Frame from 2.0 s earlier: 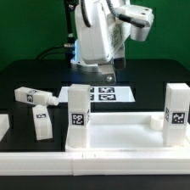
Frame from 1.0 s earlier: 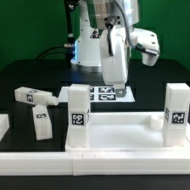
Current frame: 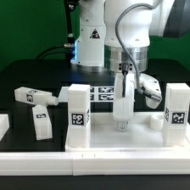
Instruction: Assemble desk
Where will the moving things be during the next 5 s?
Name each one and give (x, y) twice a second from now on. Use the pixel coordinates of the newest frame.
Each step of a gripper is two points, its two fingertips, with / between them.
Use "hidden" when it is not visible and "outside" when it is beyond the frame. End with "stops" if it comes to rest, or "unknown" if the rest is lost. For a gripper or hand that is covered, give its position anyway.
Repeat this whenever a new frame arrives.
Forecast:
white desk top with legs: (128, 129) (128, 129) (124, 126) (125, 122) (128, 118) (145, 119) (159, 114) (149, 112) (133, 111) (117, 110) (115, 116)
gripper: (124, 114)/(123, 127) (124, 117)/(124, 125) (125, 119)/(125, 120) (126, 108)/(126, 109) (114, 105)/(115, 106) (111, 107)/(114, 108) (117, 109)/(120, 109) (112, 113)/(115, 113) (106, 116)/(108, 115) (106, 124)/(107, 123) (107, 131)/(107, 130)

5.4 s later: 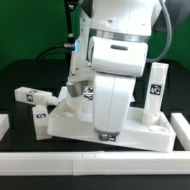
white desk top with legs: (113, 120) (125, 123) (129, 126) (129, 127) (127, 128) stops
gripper: (105, 137)/(105, 135) (117, 141)/(117, 139) (124, 146)/(124, 144) (125, 150)/(125, 148) (123, 143)/(122, 127) (107, 132)/(123, 118) (61, 112)/(94, 104) (48, 105)/(88, 101) (36, 88)/(74, 89) (18, 82)/(51, 85) (14, 77)/(42, 83)

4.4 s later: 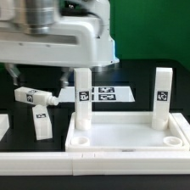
white desk leg: (35, 96) (35, 96) (35, 96) (35, 96) (35, 96) (35, 96) (35, 96) (35, 96) (35, 96) (36, 96) (40, 95)
gripper: (26, 86)/(61, 88) (13, 78)/(42, 82) (17, 80)/(30, 88) (29, 82)/(27, 92) (40, 87)/(26, 98) (42, 88)/(26, 98) (44, 90)/(29, 100) (43, 90)/(27, 99) (44, 87)/(30, 96) (46, 94)/(32, 104) (45, 95)/(42, 100)

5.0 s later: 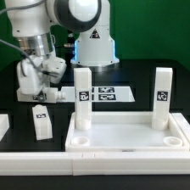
white desk leg: (40, 95) (43, 96) (43, 95) (45, 99) (45, 99) (45, 99) (45, 99) (44, 98) (42, 90) (36, 79) (31, 78)
gripper: (45, 95)/(42, 100) (45, 95)/(47, 99) (44, 94)/(51, 97) (39, 92)/(55, 97) (29, 87)/(45, 91) (22, 87)/(36, 92) (24, 91)/(36, 99) (27, 95)/(39, 103) (28, 95)/(33, 98) (17, 76)/(24, 78) (11, 65)/(21, 64)

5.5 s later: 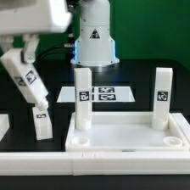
white desk leg: (25, 78) (97, 74) (139, 82) (164, 86) (165, 91) (177, 99) (177, 103) (178, 108) (178, 111) stops
gripper: (14, 63)/(25, 63) (92, 51)/(108, 50) (132, 59)/(150, 59) (156, 64)/(174, 64) (156, 67)/(175, 68) (168, 75)/(187, 75) (175, 81)/outside (172, 87)/(188, 87) (172, 89)/outside (165, 90)/outside (166, 89)/outside

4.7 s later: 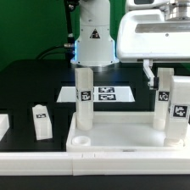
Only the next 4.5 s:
gripper: (160, 88)/outside (165, 91)/outside (167, 91)/outside (171, 91)/(188, 93) (178, 91)/(187, 95) (166, 90)/outside (156, 89)/outside (160, 90)/outside (168, 90)/(185, 92) (167, 90)/(171, 95)

